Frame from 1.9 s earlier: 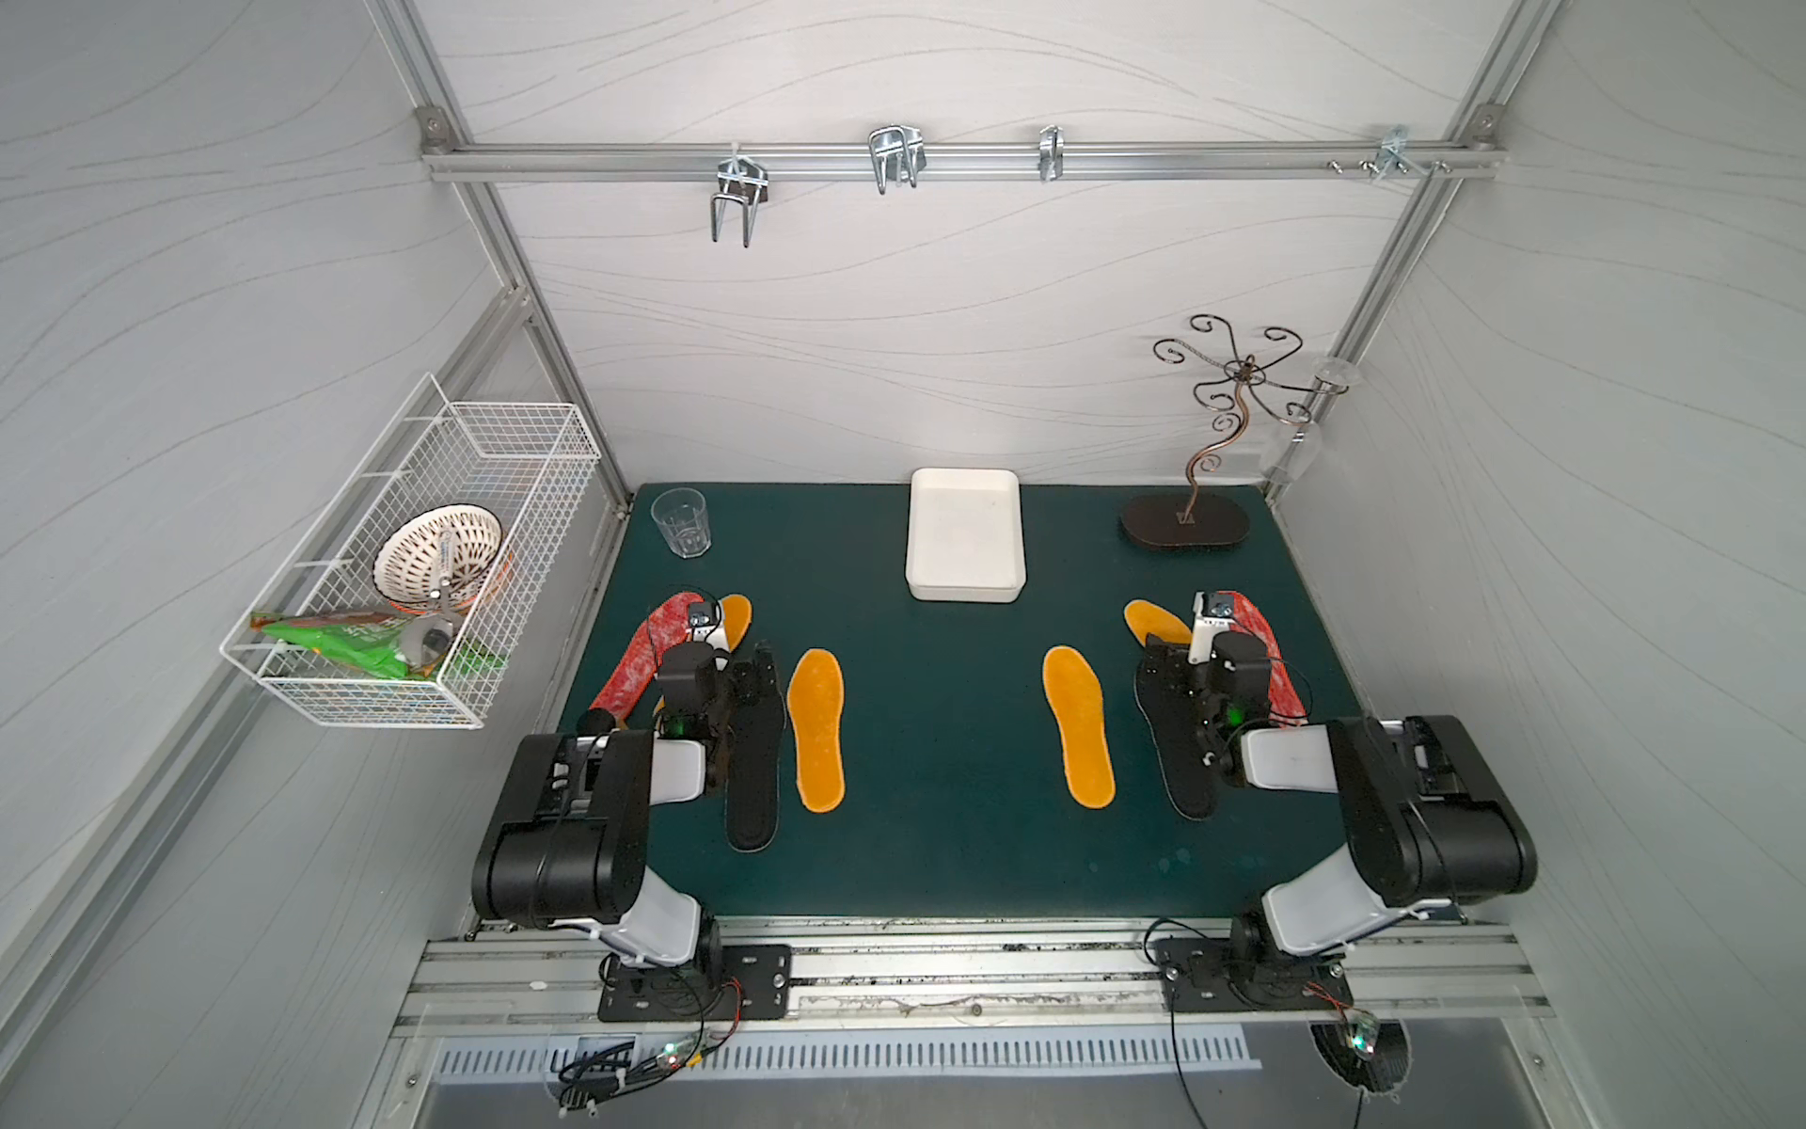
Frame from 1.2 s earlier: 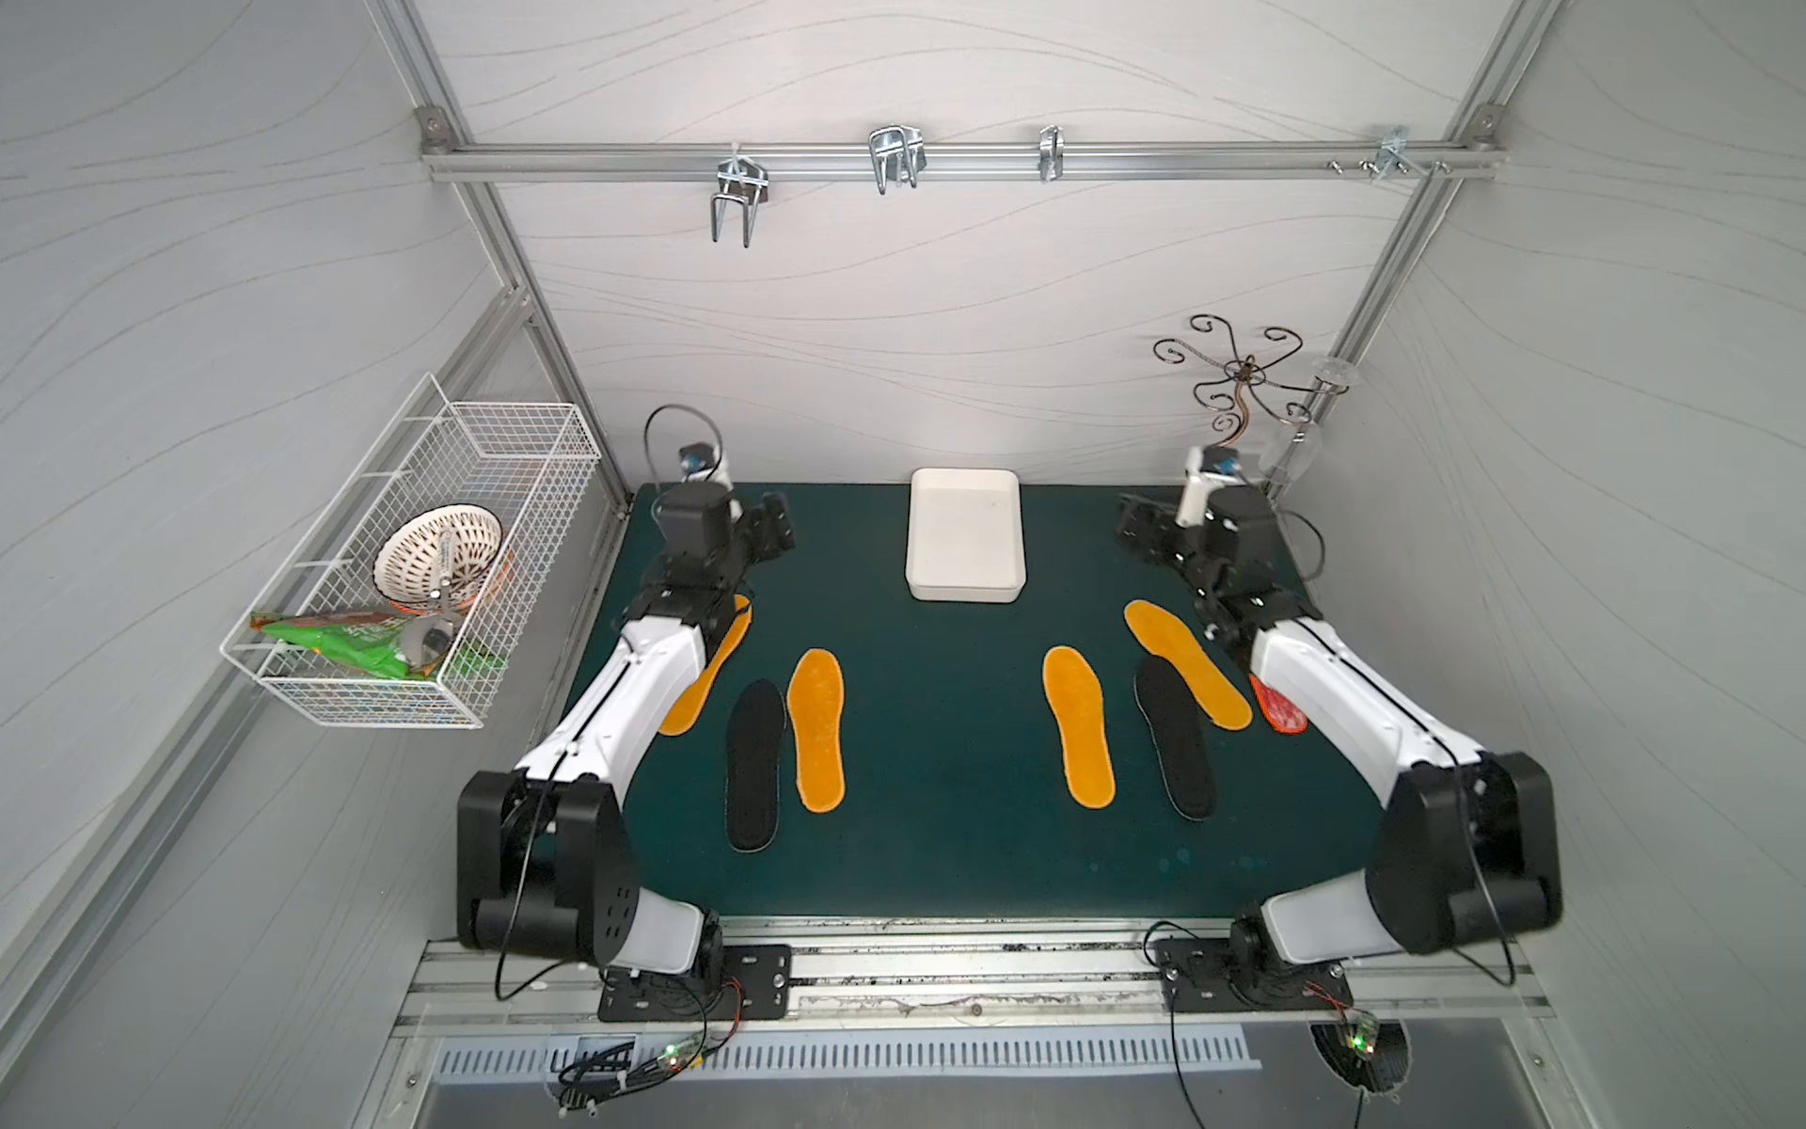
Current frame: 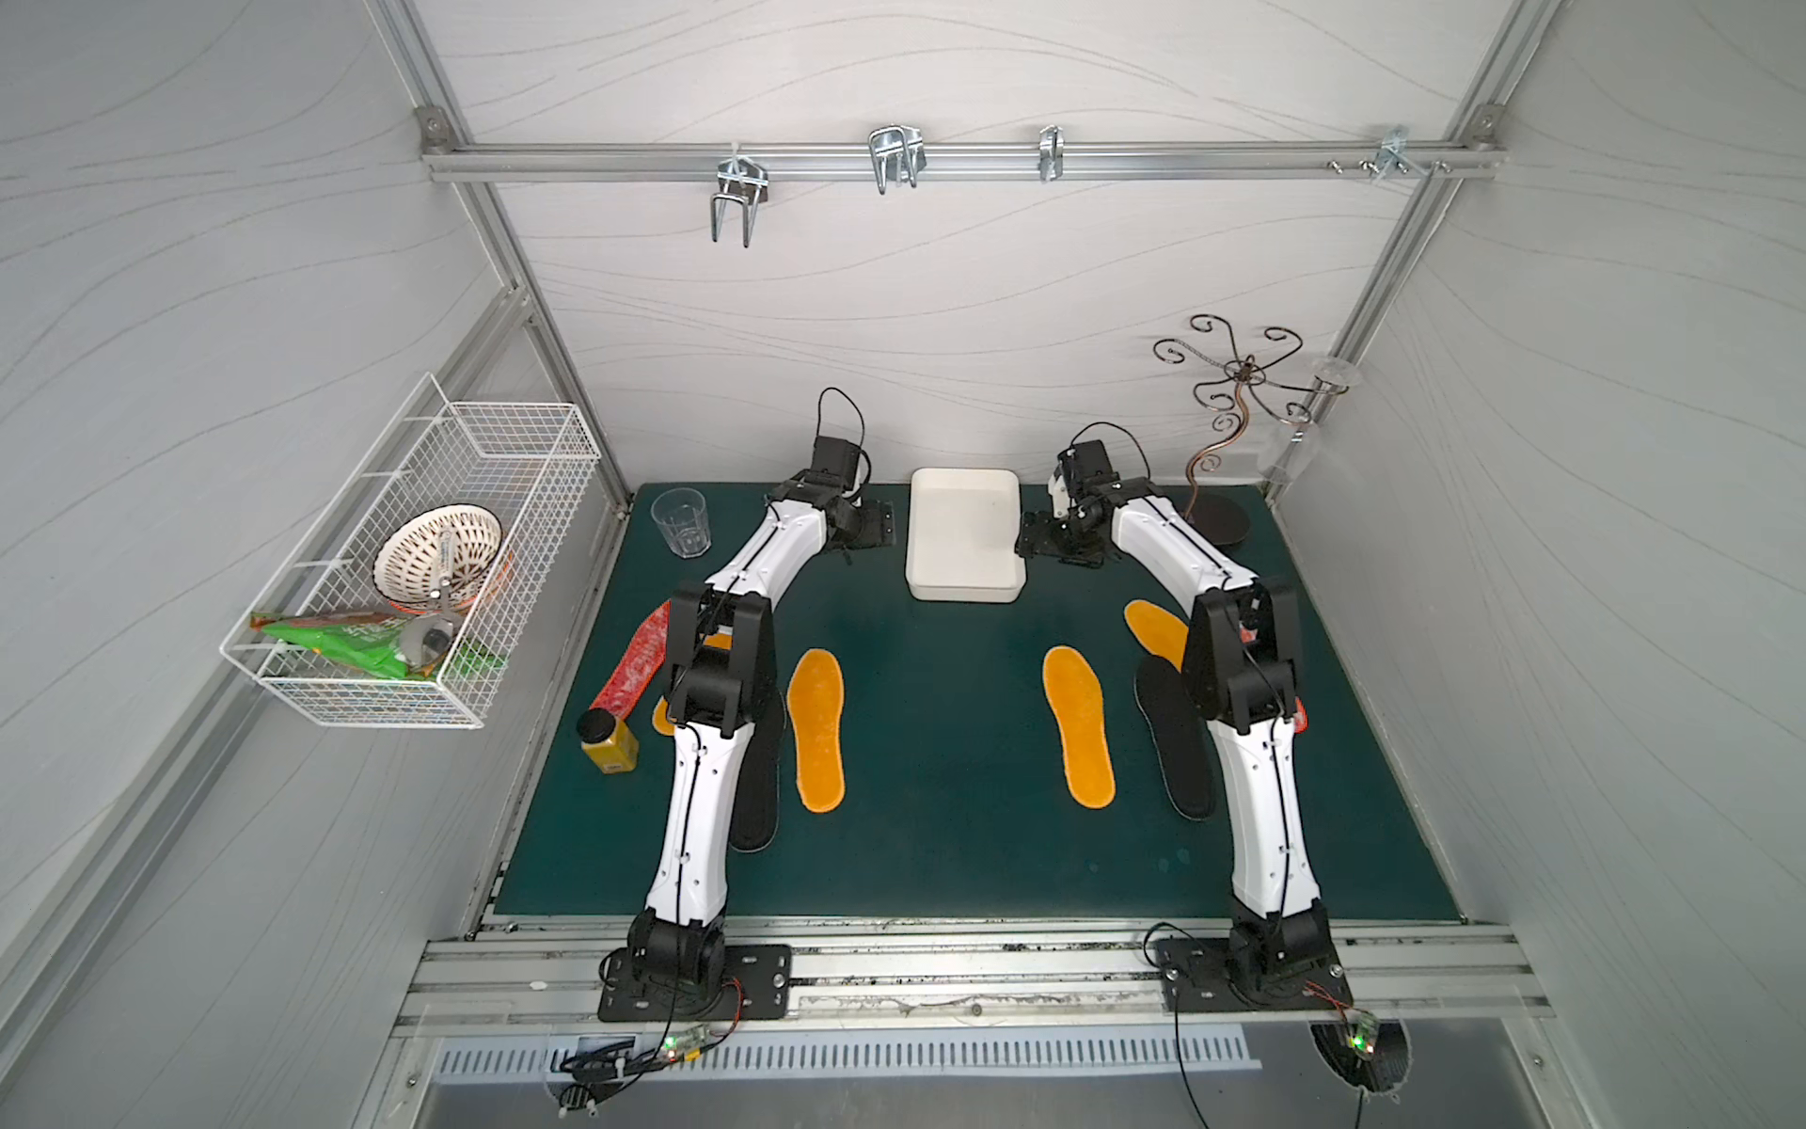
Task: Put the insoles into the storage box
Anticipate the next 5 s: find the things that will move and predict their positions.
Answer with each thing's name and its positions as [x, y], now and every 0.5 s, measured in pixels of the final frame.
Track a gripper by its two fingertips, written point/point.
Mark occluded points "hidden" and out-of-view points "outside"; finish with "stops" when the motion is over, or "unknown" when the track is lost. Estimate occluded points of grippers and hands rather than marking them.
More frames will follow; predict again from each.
white storage box: [965, 533] [965, 533] [965, 533] [965, 533] [962, 542] [952, 602] [948, 677] [951, 718] stops
robot's left gripper: [844, 536]/[892, 532] [875, 537]/[914, 534] [897, 530]/[918, 528] [913, 536]/[916, 536] [911, 544]/[911, 544] [890, 589]/[890, 589] [885, 699]/[885, 699] [886, 726]/[886, 726] [890, 732]/[892, 732] [881, 728]/[899, 729] [825, 704]/[862, 699]
robot's right gripper: [1019, 548]/[1065, 554] [1010, 538]/[1045, 541] [1016, 539]/[1034, 540] [1018, 549]/[1025, 550] [1017, 557]/[1018, 557] [1012, 595]/[1012, 595] [1015, 700]/[1016, 700] [1020, 728]/[1020, 728] [1013, 735]/[1030, 733] [1006, 737]/[1050, 729] [1024, 693]/[1080, 680]

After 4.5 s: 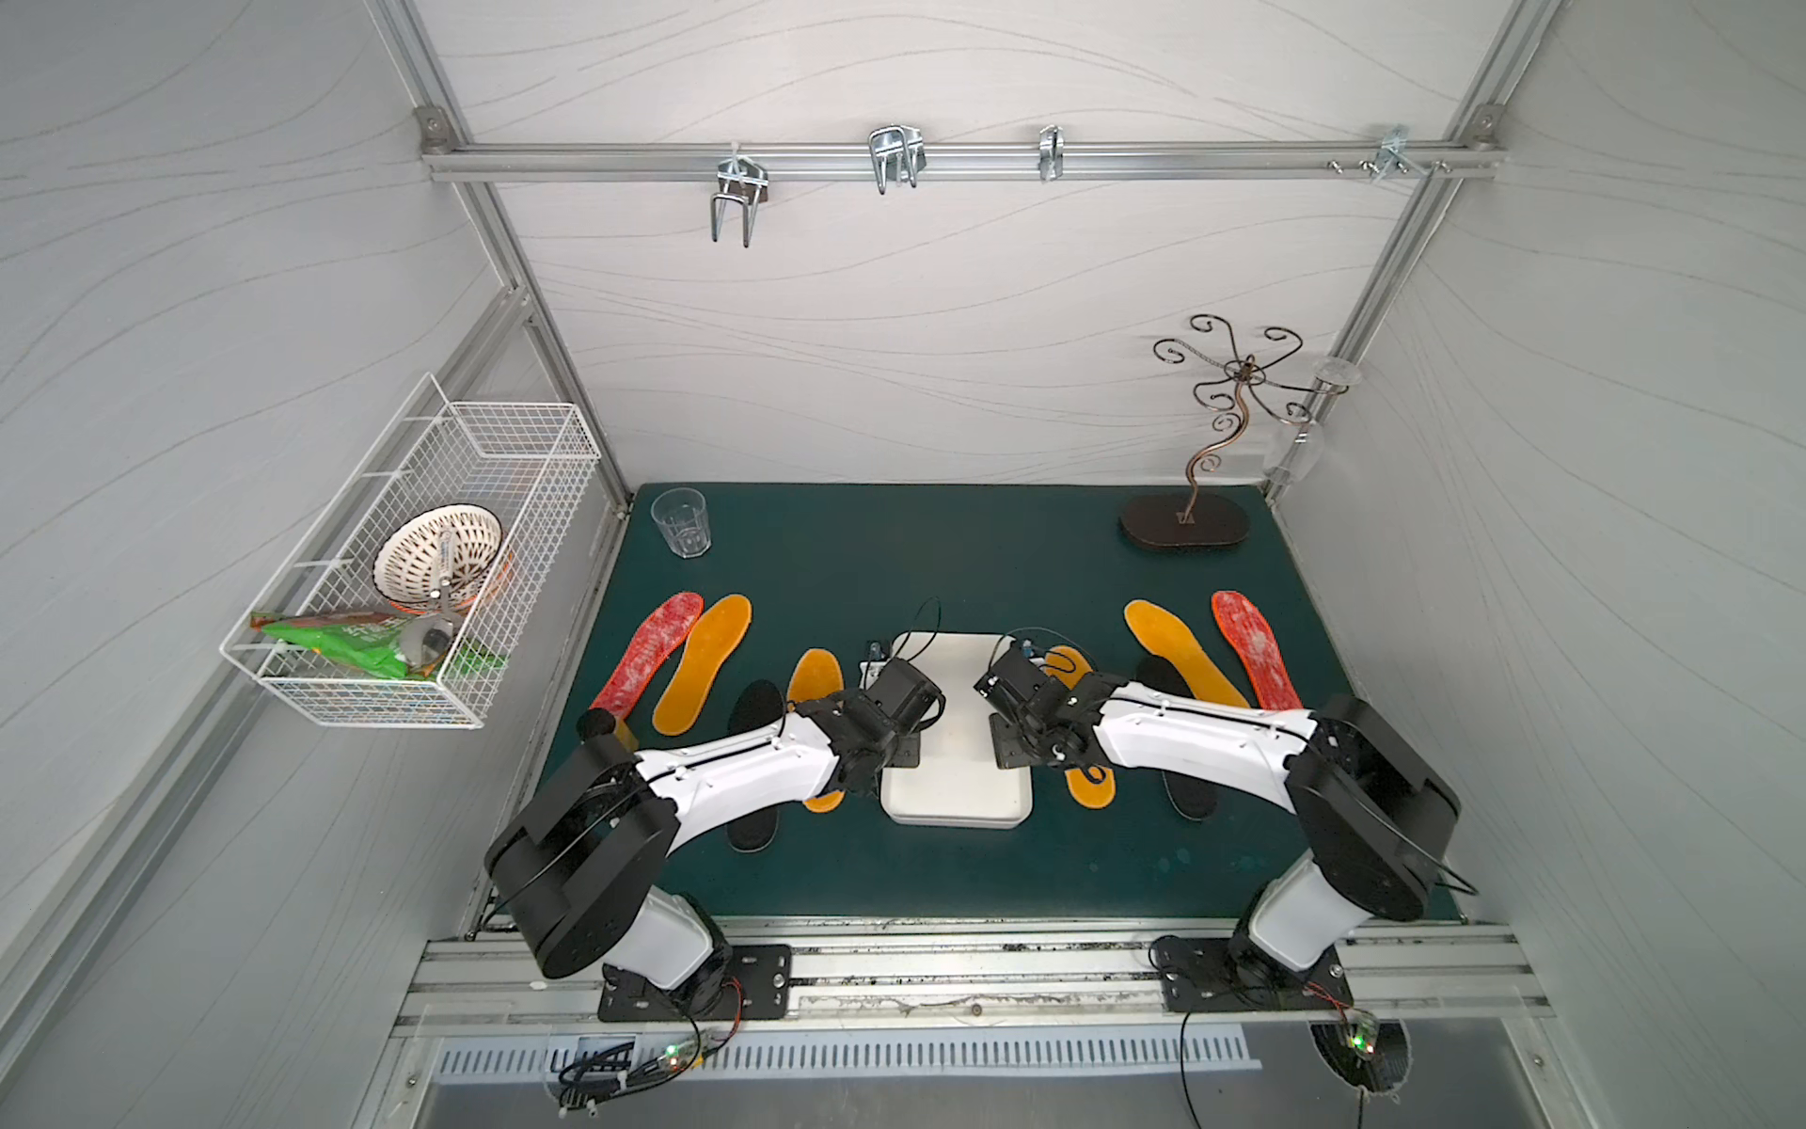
yellow insole: [816, 728] [816, 728] [816, 728] [816, 728] [816, 727] [816, 725] [816, 721] [832, 711] [903, 697] [920, 717] [923, 725]
robot's left gripper: [881, 728]/[899, 729] [825, 704]/[862, 699] [790, 752]/[840, 744] [789, 744]/[847, 738] [792, 737]/[848, 732] [805, 726]/[843, 722] [798, 724]/[836, 720] [810, 699]/[850, 698] [885, 688]/[925, 691] [903, 711]/[941, 713] [905, 721]/[943, 723]
robot's right gripper: [1006, 737]/[1050, 729] [1024, 693]/[1080, 680] [994, 769]/[1045, 723] [1009, 734]/[1065, 698] [1014, 734]/[1070, 700] [1015, 733]/[1072, 699] [1016, 731]/[1074, 699] [1042, 704]/[1104, 683] [1061, 699]/[1124, 686] stops

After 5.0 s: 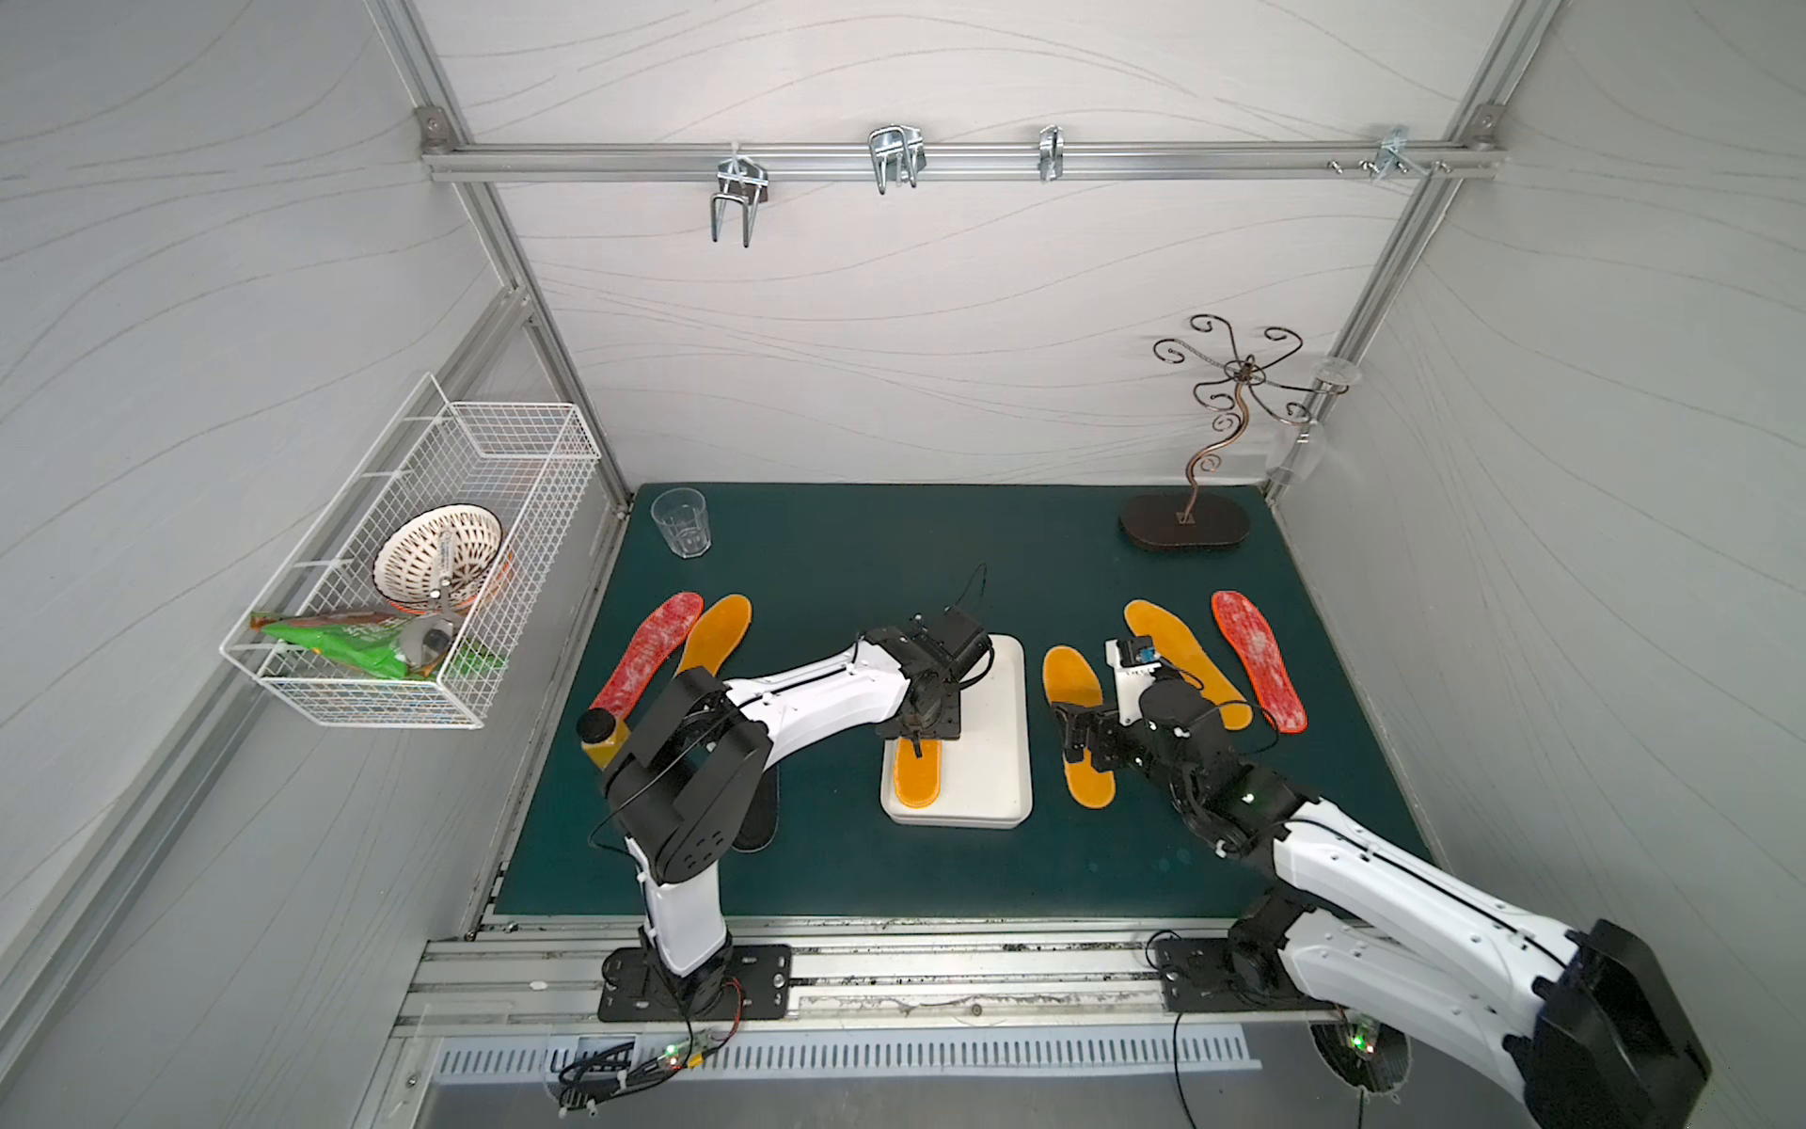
yellow insole: [1078, 725] [1078, 725] [1078, 725] [1078, 725] [1078, 725] [1072, 724] [1070, 723] [1087, 721] [1084, 715] [1055, 709] [1027, 704]
robot's left gripper: [905, 721]/[943, 723] [895, 723]/[940, 725] [847, 701]/[888, 696] [841, 750]/[870, 745] [851, 762]/[882, 758] [842, 752]/[875, 747] [836, 749]/[869, 744] [837, 743]/[870, 739] [835, 741]/[864, 736] [854, 754]/[882, 750] [858, 759]/[888, 754]
robot's right gripper: [1060, 703]/[1123, 691] [1060, 706]/[1123, 696] [1084, 685]/[1139, 690] [1101, 707]/[1126, 717] [1094, 711]/[1117, 722] [1090, 710]/[1102, 717] [1088, 711]/[1088, 711] [1117, 703]/[1117, 703] [1123, 684]/[1123, 684] [1077, 676]/[1077, 676] [1048, 685]/[1048, 685]

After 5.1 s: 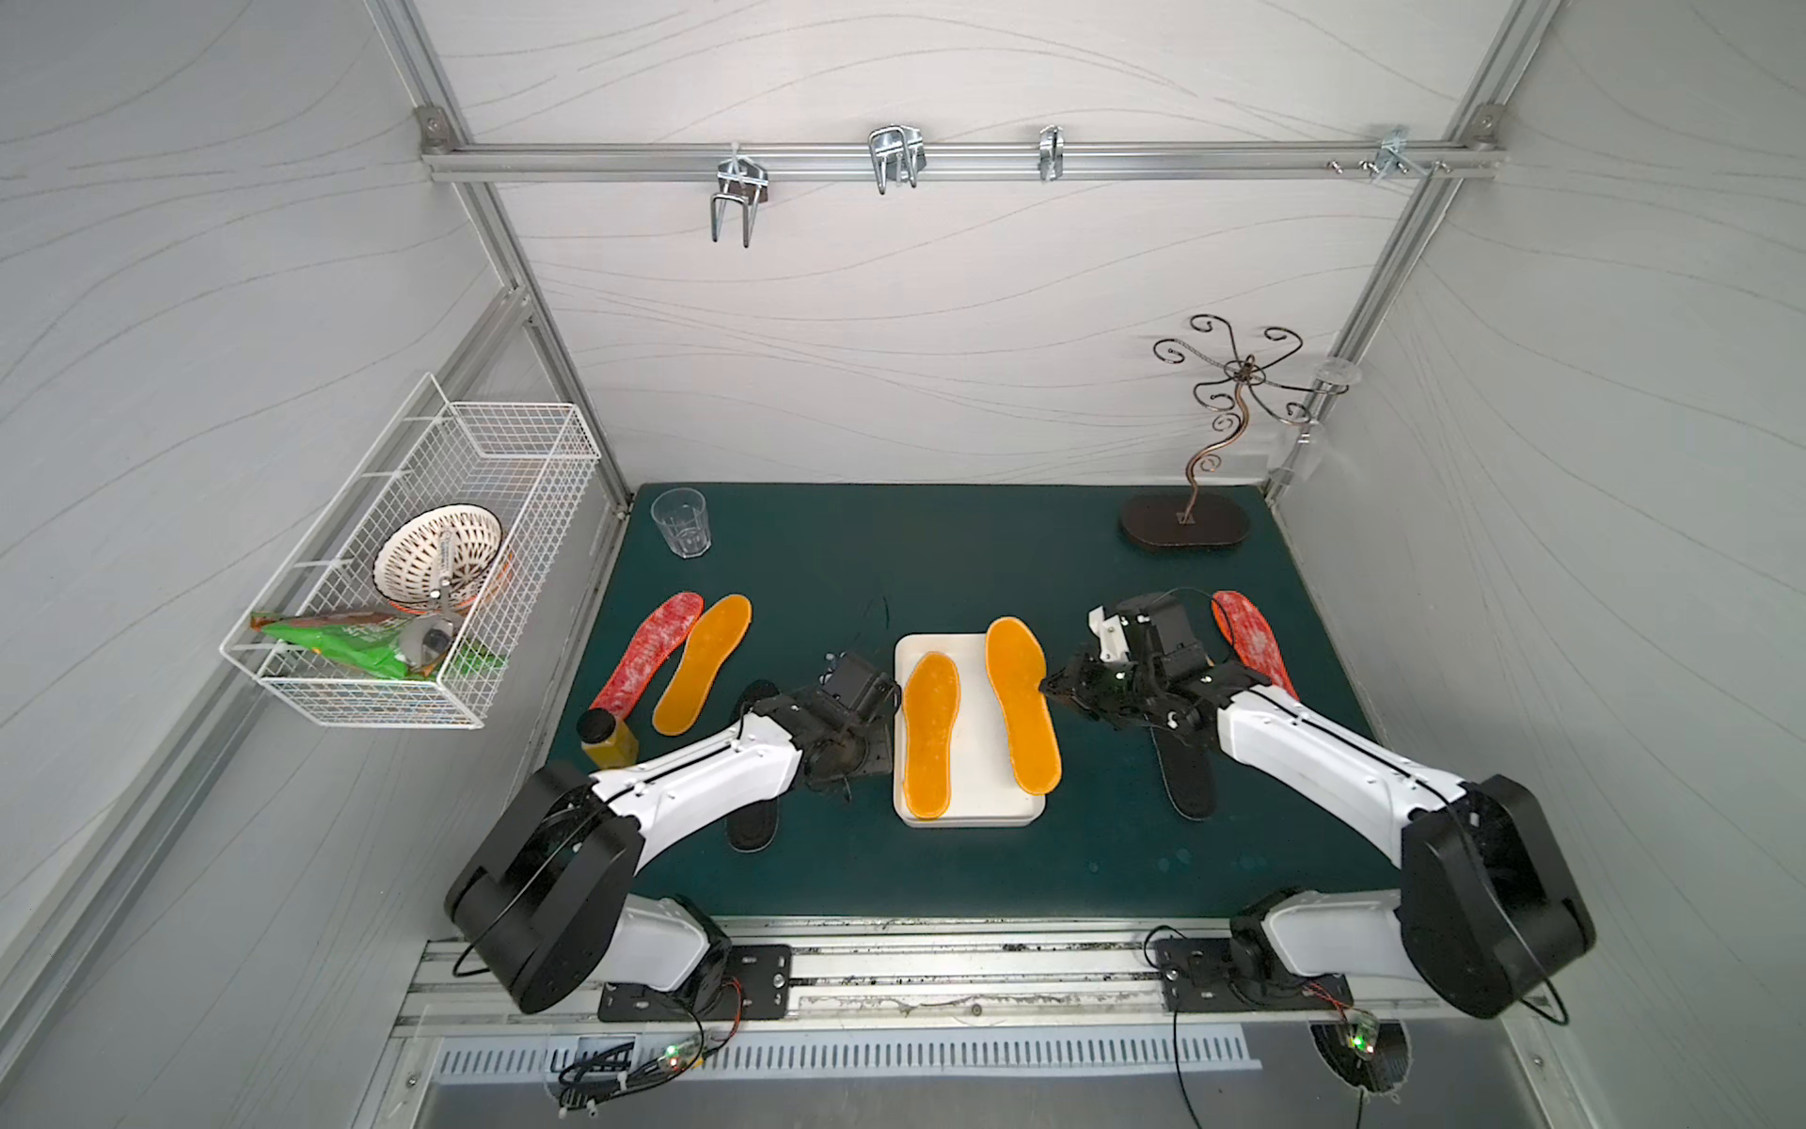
yellow insole: [1021, 703] [1014, 713] [1007, 724] stops
robot's left gripper: [852, 754]/[883, 749] [829, 742]/[861, 735] [828, 747]/[860, 741] [828, 748]/[860, 742] [828, 749]/[860, 743] [820, 749]/[853, 743] [815, 747]/[848, 740] [814, 747]/[847, 740] [809, 745]/[842, 738] [788, 746]/[822, 736] [719, 751]/[751, 727]
robot's right gripper: [1045, 685]/[1045, 685] [1026, 705]/[1026, 705] [1024, 707]/[1024, 707] [1025, 710]/[1025, 710] [1018, 712]/[1030, 718] [1020, 684]/[1043, 690] [975, 726]/[975, 726] [979, 741]/[979, 741] [985, 739]/[985, 739] [990, 734]/[991, 734] [994, 695]/[1020, 686]

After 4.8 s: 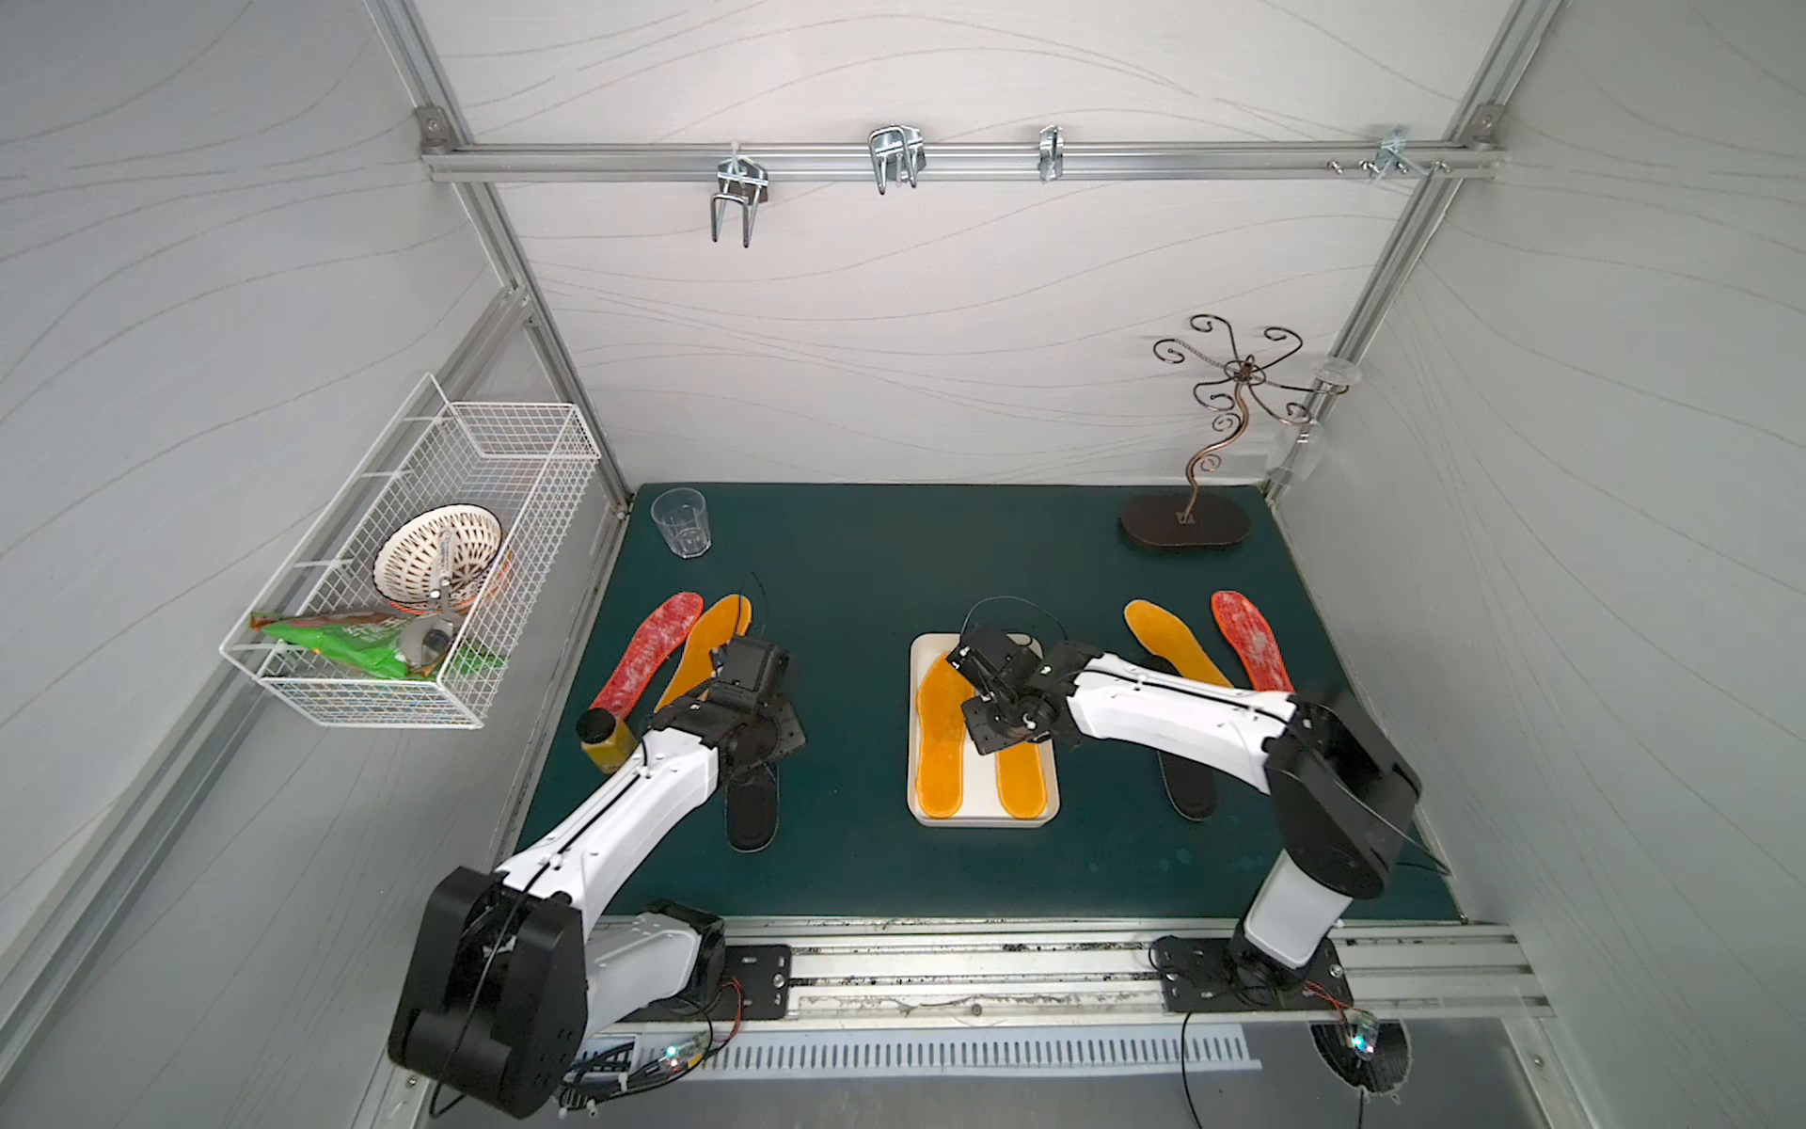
black insole: [753, 762] [753, 762] [753, 762] [772, 760] [804, 757] [813, 756] [816, 759] [816, 765] [819, 761] [812, 757] [808, 729]
robot's left gripper: [756, 743]/[791, 726] [706, 786]/[729, 754] [717, 784]/[739, 752] [760, 765]/[768, 756] [789, 766]/[789, 766] [790, 760]/[790, 760] [788, 764]/[796, 758] [779, 774]/[801, 759] [798, 756]/[801, 754] [791, 754]/[791, 754] [783, 718]/[783, 718]
robot's right gripper: [984, 722]/[1007, 713] [1023, 701]/[1049, 693] [1018, 701]/[1045, 694] [1013, 699]/[1039, 693] [1016, 701]/[1043, 695] [1018, 708]/[1044, 702] [1016, 704]/[1043, 698] [1017, 702]/[1045, 696] [1018, 701]/[1045, 695] [1037, 693]/[1067, 688] [1052, 656]/[1097, 657]

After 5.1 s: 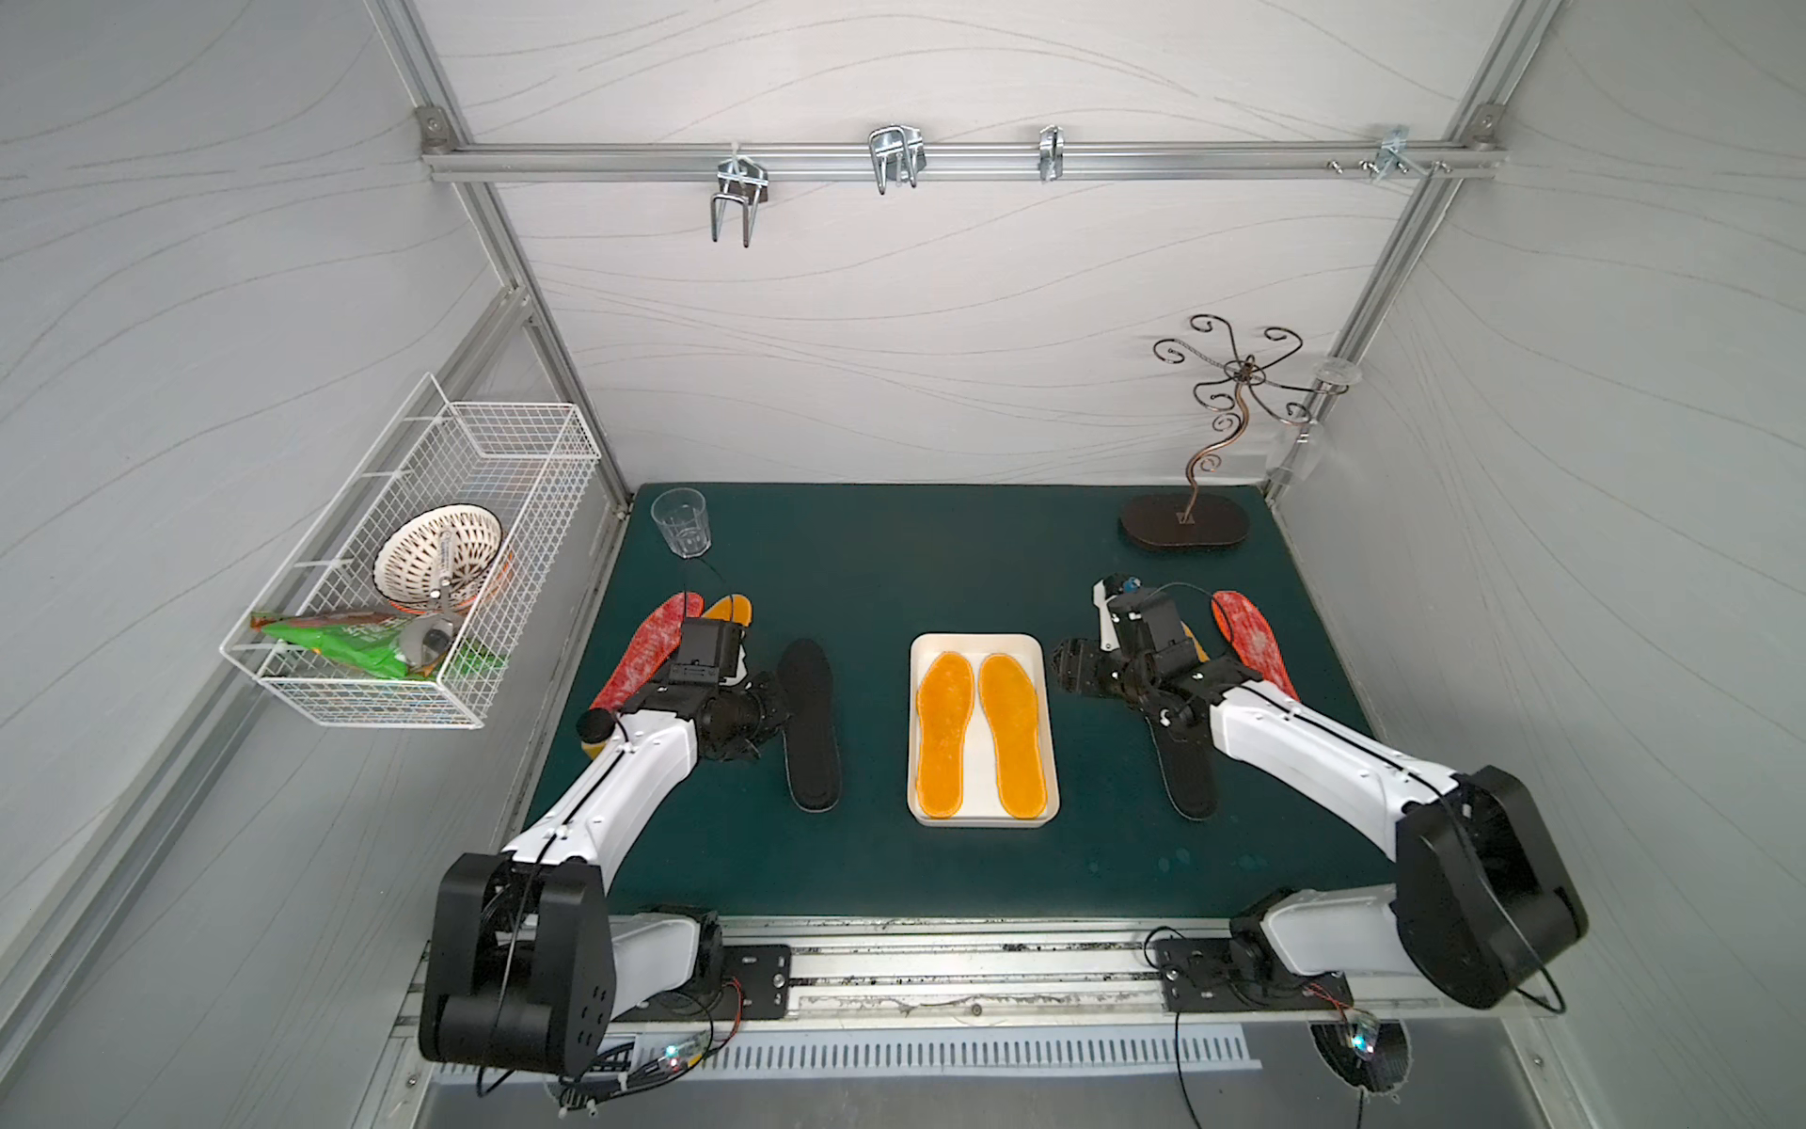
black insole: [807, 723] [832, 698] [882, 688] [959, 694] [957, 706] [945, 720] [943, 725] [943, 731] [928, 737] stops
robot's left gripper: [784, 715]/[784, 715] [810, 692]/[810, 692] [853, 668]/[853, 668] [934, 680]/[934, 680] [934, 693]/[934, 693] [925, 709]/[925, 709] [922, 713]/[922, 713] [916, 719]/[922, 717] [900, 721]/[909, 718] [853, 716]/[863, 712] [855, 721]/[868, 718]
robot's right gripper: [1058, 656]/[1101, 659] [1062, 685]/[1118, 683] [1074, 688]/[1131, 685] [1077, 684]/[1135, 682] [1077, 684]/[1134, 682] [1076, 686]/[1134, 684] [1075, 687]/[1133, 685] [1075, 687]/[1132, 685] [1075, 688]/[1132, 686] [1107, 652]/[1166, 666] [1192, 724]/[1236, 759]

